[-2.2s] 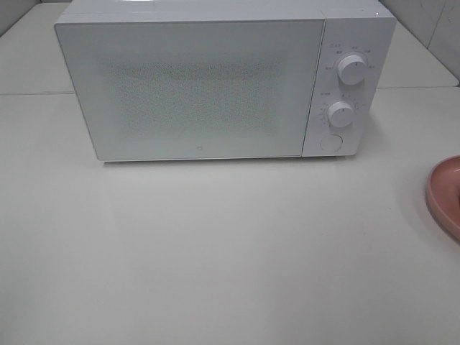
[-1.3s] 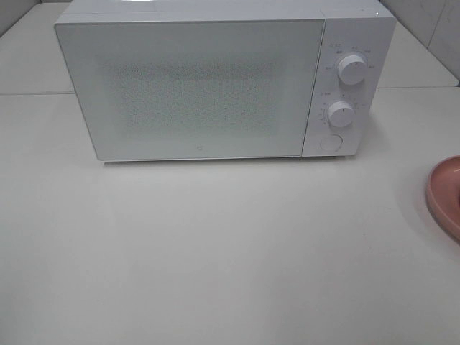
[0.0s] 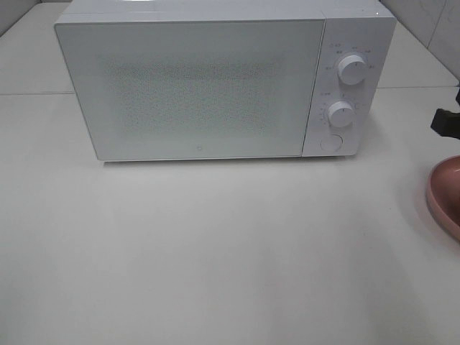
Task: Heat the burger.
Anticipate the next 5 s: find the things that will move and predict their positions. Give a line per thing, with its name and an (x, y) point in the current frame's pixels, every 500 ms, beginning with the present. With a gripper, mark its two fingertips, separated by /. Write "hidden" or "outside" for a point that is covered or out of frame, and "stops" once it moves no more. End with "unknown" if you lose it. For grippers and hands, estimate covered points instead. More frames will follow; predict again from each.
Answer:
white microwave door: (195, 91) (195, 91) (195, 91) (195, 91) (195, 91) (195, 91) (195, 91) (195, 91) (195, 91) (195, 91) (189, 116)
black robot gripper: (456, 99)/(459, 96) (434, 128)/(440, 125) (397, 147)/(402, 144) (348, 154)/(352, 153) (338, 152)/(341, 154) (335, 150)/(337, 152) (335, 145)/(337, 148) (334, 144)/(335, 147) (331, 144)/(332, 146) stops

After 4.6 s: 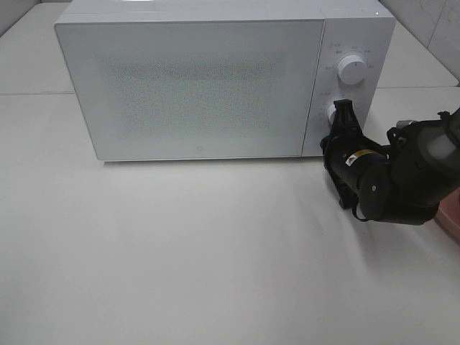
white microwave door: (195, 91) (187, 122) (149, 158) (132, 167) stops
black robot gripper: (330, 142)/(331, 145) (330, 142)/(331, 144) (330, 141)/(331, 144) (331, 142)/(332, 145) (333, 142)/(334, 145) (346, 158)/(349, 161) (337, 194)/(356, 197) (376, 234)/(427, 226) (385, 222)/(454, 216) (393, 214)/(459, 204) (398, 223)/(459, 210)

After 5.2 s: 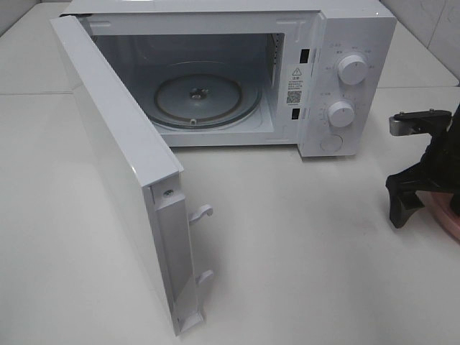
pink plate: (459, 201) (459, 201) (459, 202) (459, 206) (459, 210) (459, 212) (459, 216) (459, 218) (456, 214) (431, 204) (388, 197)
burger: hidden hidden hidden hidden hidden hidden hidden hidden hidden (441, 165) (402, 161)
black robot gripper: (397, 227)/(458, 215) (395, 232)/(456, 218) (412, 224)/(443, 214) (419, 223)/(431, 215) (419, 229)/(429, 220) (425, 236)/(434, 227) (433, 250)/(441, 240) (438, 265)/(445, 255) (434, 268)/(441, 257) (424, 262)/(429, 251) (398, 254)/(401, 243)

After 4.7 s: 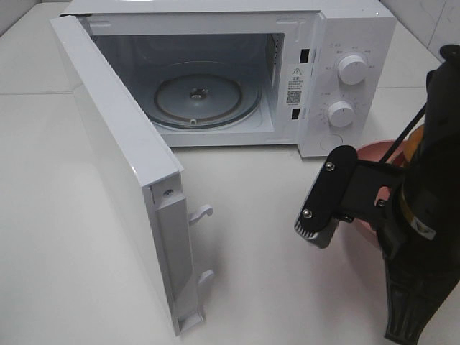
pink plate: (420, 201) (366, 194) (312, 187) (298, 177) (277, 164) (257, 150) (241, 141) (229, 131) (219, 118) (212, 110) (211, 105)
burger: (441, 165) (376, 158) (311, 151) (297, 143) (276, 130) (256, 117) (242, 108) (230, 98) (220, 84) (213, 75) (210, 71)
black robot gripper: (420, 259)/(424, 248) (383, 250)/(385, 239) (345, 241)/(347, 230) (329, 226)/(331, 216) (307, 209)/(309, 200) (285, 193)/(287, 183) (272, 181)/(273, 172) (261, 169)/(262, 160) (252, 155)/(253, 146) (242, 144)/(244, 136) (235, 137)/(236, 129)

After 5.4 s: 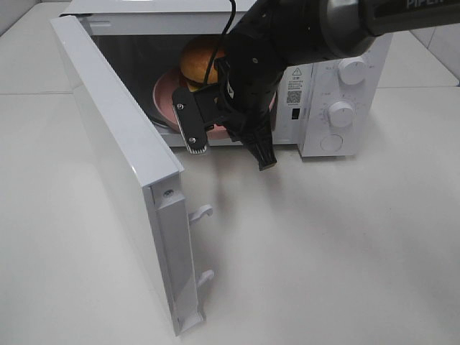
pink plate: (213, 101) (203, 98) (199, 96) (185, 91) (184, 94) (190, 92) (192, 91) stops
burger: (211, 69) (200, 67) (195, 66) (181, 62) (181, 65) (188, 65) (191, 65) stops
black robot gripper: (230, 132)/(231, 124) (218, 129)/(219, 121) (213, 125)/(214, 117) (201, 119)/(203, 111) (199, 122)/(201, 114) (203, 121)/(205, 112) (210, 128)/(207, 108) (216, 135)/(208, 104) (220, 135)/(216, 110) (229, 140)/(226, 121) (233, 147)/(233, 134)

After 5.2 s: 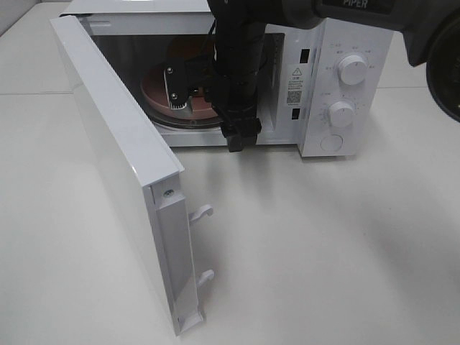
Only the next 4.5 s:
black robot gripper: (234, 150)/(236, 139) (240, 152)/(242, 144) (254, 158)/(257, 152) (270, 170)/(273, 164) (291, 181)/(294, 175) (337, 190)/(341, 184) (385, 198)/(390, 193) outside outside outside

